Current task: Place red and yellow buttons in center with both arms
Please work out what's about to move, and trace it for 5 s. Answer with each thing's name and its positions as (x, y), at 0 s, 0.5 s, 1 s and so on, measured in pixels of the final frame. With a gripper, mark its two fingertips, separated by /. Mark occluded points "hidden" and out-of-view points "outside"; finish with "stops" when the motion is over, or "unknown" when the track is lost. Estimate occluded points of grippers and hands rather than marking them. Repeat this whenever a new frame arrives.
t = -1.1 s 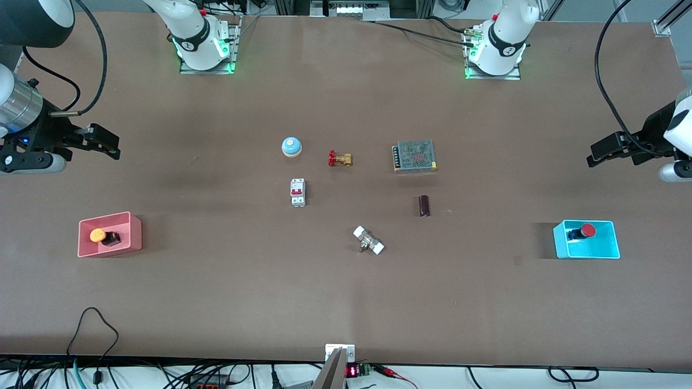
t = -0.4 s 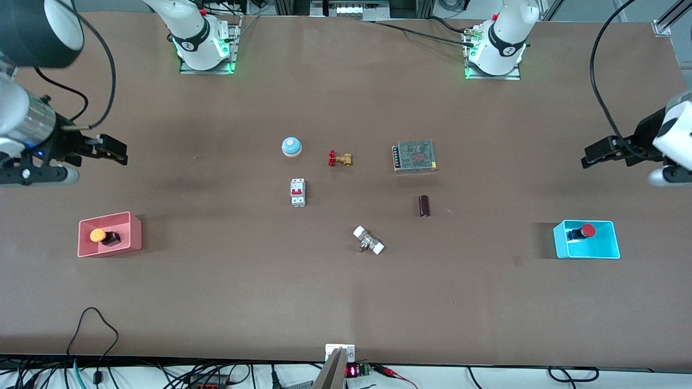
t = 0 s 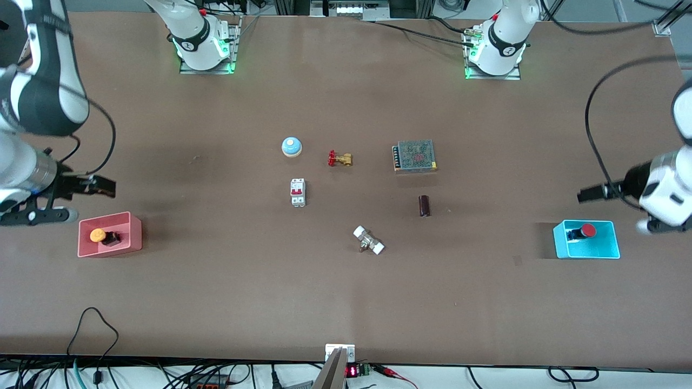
yellow push button: (105, 237) (105, 237) (105, 237) (105, 237) (105, 237) (105, 237) (105, 237) (105, 237) (105, 237) (103, 233) (96, 215)
red push button: (582, 232) (582, 232) (582, 232) (582, 232) (582, 232) (582, 232) (582, 232) (582, 232) (582, 232) (585, 232) (603, 229)
robot's left gripper: (580, 200)/(615, 196) (574, 228)/(607, 223) (576, 239)/(608, 236) (569, 234)/(598, 233) (567, 233)/(596, 233) (571, 233)/(600, 233) (565, 227)/(594, 228) (567, 230)/(595, 232) (567, 230)/(590, 232) (571, 231)/(584, 232) (592, 230)/(606, 232)
robot's right gripper: (71, 199)/(110, 196) (67, 233)/(103, 226) (71, 242)/(105, 232) (83, 238)/(115, 228) (83, 239)/(115, 229) (85, 240)/(116, 231) (88, 239)/(119, 231) (94, 239)/(117, 232) (100, 238)/(113, 234) (98, 238)/(110, 235) (91, 216)/(104, 212)

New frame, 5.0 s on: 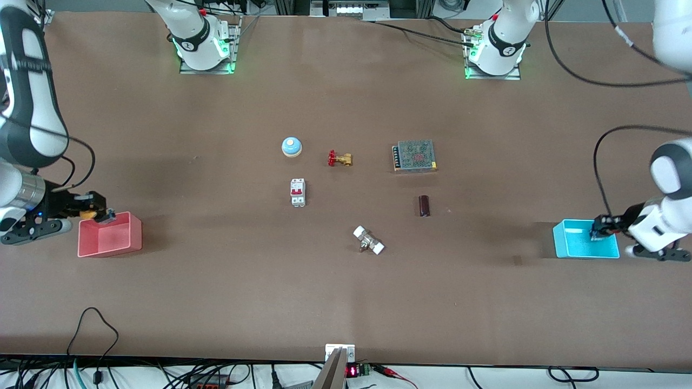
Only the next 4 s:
yellow push button: (95, 214) (175, 206) (232, 205) (240, 202) (249, 201) stops
red push button: (604, 229) (550, 196) (521, 192) (515, 190) stops
robot's left gripper: (593, 227)/(607, 229) (540, 193)/(552, 194) (512, 191)/(524, 192) (506, 189)/(518, 190) (523, 210)/(554, 213) (567, 219)/(603, 218) (593, 196)/(634, 194) (589, 189)/(630, 187) (598, 188)/(639, 185)
robot's right gripper: (93, 214)/(106, 211) (171, 205)/(184, 204) (226, 206)/(238, 205) (233, 201)/(244, 201) (242, 200)/(253, 201) (244, 201)/(258, 201) (230, 207)/(259, 208) (144, 195)/(180, 191) (37, 165)/(78, 168)

